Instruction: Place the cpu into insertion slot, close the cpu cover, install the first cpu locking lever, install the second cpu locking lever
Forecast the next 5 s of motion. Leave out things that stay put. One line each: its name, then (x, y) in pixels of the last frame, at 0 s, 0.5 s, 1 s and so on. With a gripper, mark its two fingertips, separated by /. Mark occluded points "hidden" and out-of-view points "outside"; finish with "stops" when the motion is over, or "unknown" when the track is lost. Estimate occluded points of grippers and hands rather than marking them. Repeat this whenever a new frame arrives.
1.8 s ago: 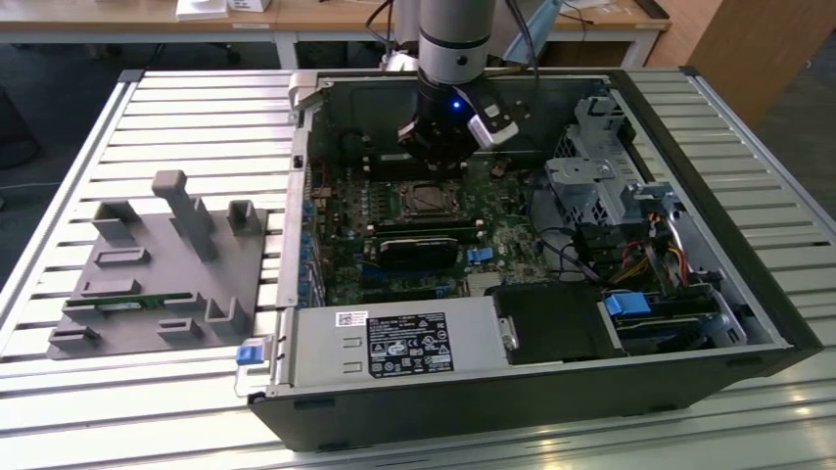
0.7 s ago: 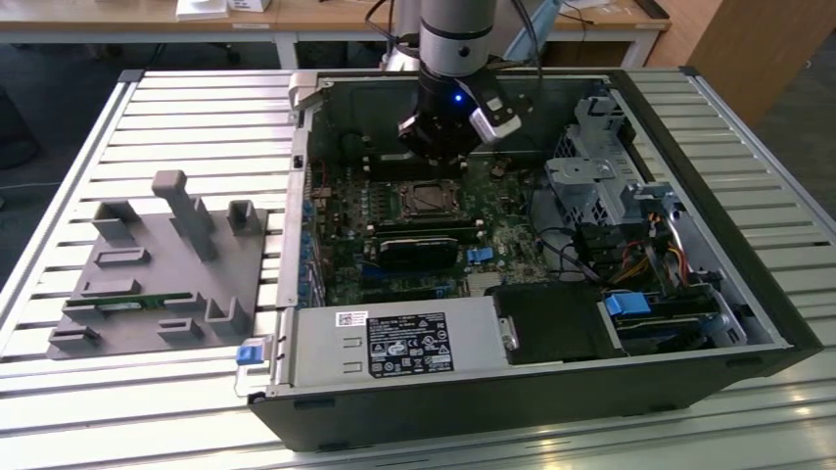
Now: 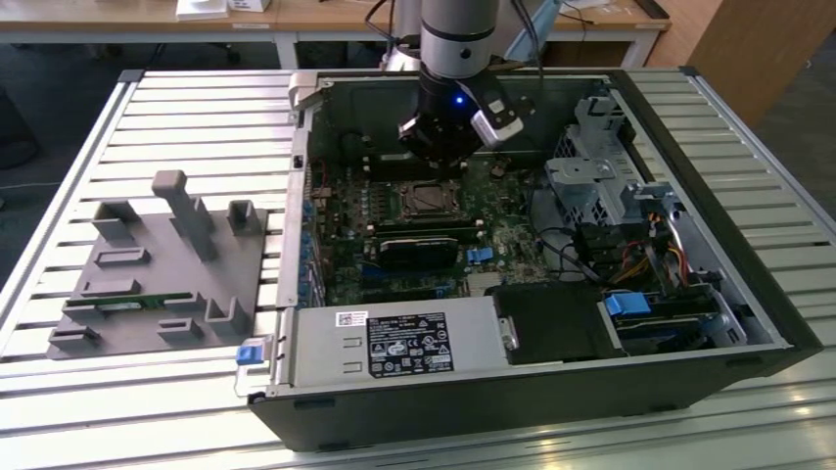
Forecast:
gripper: (442, 183)/(440, 183) (442, 186)/(441, 186) (443, 190)/(442, 190) (444, 193)/(442, 193) stops

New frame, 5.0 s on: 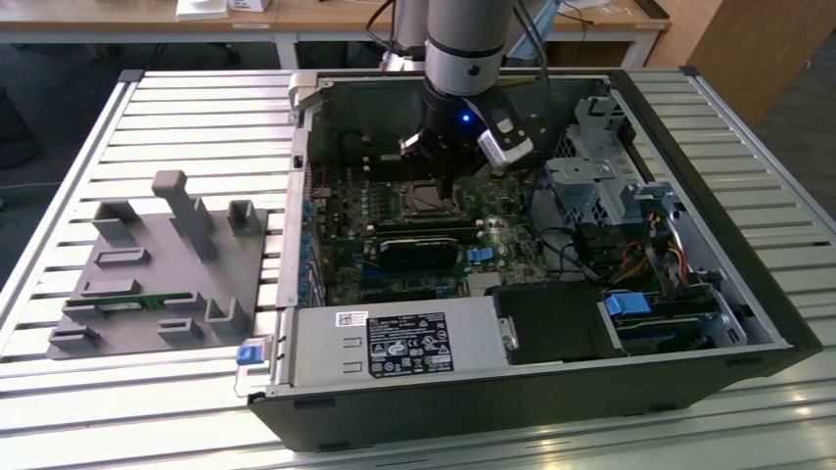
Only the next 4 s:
gripper: (445, 199)/(443, 199) (445, 201)/(443, 201) (445, 204)/(444, 204) (445, 202)/(443, 203) (445, 203)/(443, 203) (446, 207)/(444, 208) (445, 210)/(444, 210) (435, 211)/(434, 212) (423, 213)/(422, 214)

